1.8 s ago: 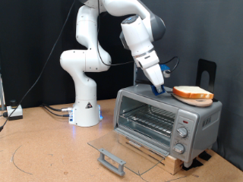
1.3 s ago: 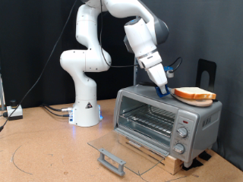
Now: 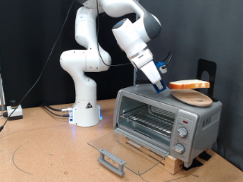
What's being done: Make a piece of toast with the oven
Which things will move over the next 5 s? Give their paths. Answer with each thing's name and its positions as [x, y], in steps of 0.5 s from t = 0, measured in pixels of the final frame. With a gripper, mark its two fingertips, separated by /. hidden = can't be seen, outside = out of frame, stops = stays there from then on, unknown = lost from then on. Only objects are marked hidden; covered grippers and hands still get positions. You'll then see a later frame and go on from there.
slice of bread: [189, 84] [174, 80] [156, 77] [139, 75] [124, 73] [121, 88] [116, 103] [117, 111] [127, 110] [135, 112] [145, 114]
black spatula with blue grip block: [161, 85] [145, 81] [127, 76] [111, 74] [97, 72] [93, 87] [88, 101] [89, 109] [98, 109] [108, 112] [119, 113]
gripper: [161, 88]/[159, 86] [146, 84]/[145, 83] [127, 80]/[128, 79] [106, 78]/[109, 76] [95, 77]/[98, 75] [92, 91]/[94, 89] [85, 108]/[87, 104] [86, 114]/[88, 110] [97, 114]/[97, 110] [107, 116]/[105, 111] [118, 118]/[115, 114]

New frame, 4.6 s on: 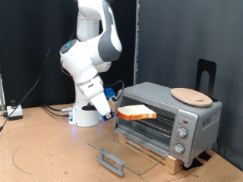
slice of bread: [136, 112] [147, 115] [153, 117] [156, 116] [153, 118] [151, 119] [153, 119] [156, 117] [155, 118] [153, 119] [153, 119]
black spatula with blue grip block: [110, 112] [121, 113] [130, 115] [133, 113] [124, 114] [118, 115] [119, 114] [124, 113] [117, 113] [104, 114] [101, 110]
gripper: [108, 116]/[106, 112] [121, 118]/[117, 114] [130, 119]/[126, 116] [135, 117]/[129, 115] [124, 120]/[119, 117] [118, 121]/[114, 118] [120, 120]/[115, 117] [125, 117]/[120, 115] [123, 117]/[118, 115] [103, 119]/[100, 115] [97, 118]/[95, 114]

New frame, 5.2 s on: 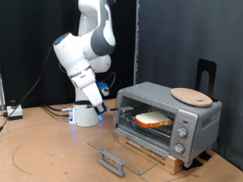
black spatula with blue grip block: [103, 107] [109, 89] [119, 84] [134, 80] [146, 77] [150, 78] [149, 83] [148, 85] stops
gripper: [101, 112]/[99, 109] [108, 93]/[106, 91] [116, 88]/[113, 86] [136, 82]/[131, 80] [149, 78]/[143, 76] [152, 81]/[146, 79] [151, 84]/[146, 81] [156, 80]/[145, 76] [155, 70]/[145, 68] [142, 71]/[132, 69] [122, 72]/[116, 69]

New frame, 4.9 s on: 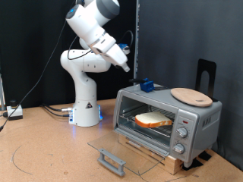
gripper: [126, 71]/[119, 68] [105, 76]/[102, 73] [100, 79]/[100, 74] [89, 87]/[99, 75] [90, 91]/[102, 76] [85, 104]/[98, 87] [77, 110]/[90, 93] [65, 122]/[78, 104] [69, 122]/[80, 103] [73, 131]/[83, 112] [69, 140]/[79, 121]

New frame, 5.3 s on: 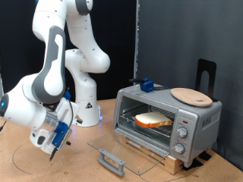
glass oven door with grey handle: [127, 152] [127, 152] [127, 152] [130, 144] [132, 136] [136, 129] [139, 125] [143, 121] [145, 119] stops
gripper: [70, 142]/[80, 124] [82, 145]/[91, 126] [90, 146]/[99, 128] [93, 133]/[99, 114] [102, 121]/[106, 101] [110, 109]/[113, 89] [120, 100]/[122, 82] [117, 96]/[121, 78] [105, 100]/[112, 81] [98, 105]/[104, 85] [97, 112]/[102, 92]

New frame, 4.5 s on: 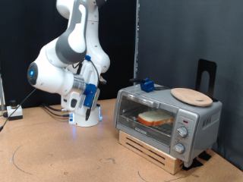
gripper: [98, 105]/[104, 85] [97, 112]/[102, 92] [104, 113]/[107, 92] [108, 123]/[111, 100] [110, 130]/[112, 107] [123, 145]/[125, 120] [126, 147]/[128, 122] [138, 155]/[140, 130] [147, 155]/[149, 131] [159, 160]/[161, 136] [165, 159]/[167, 136]

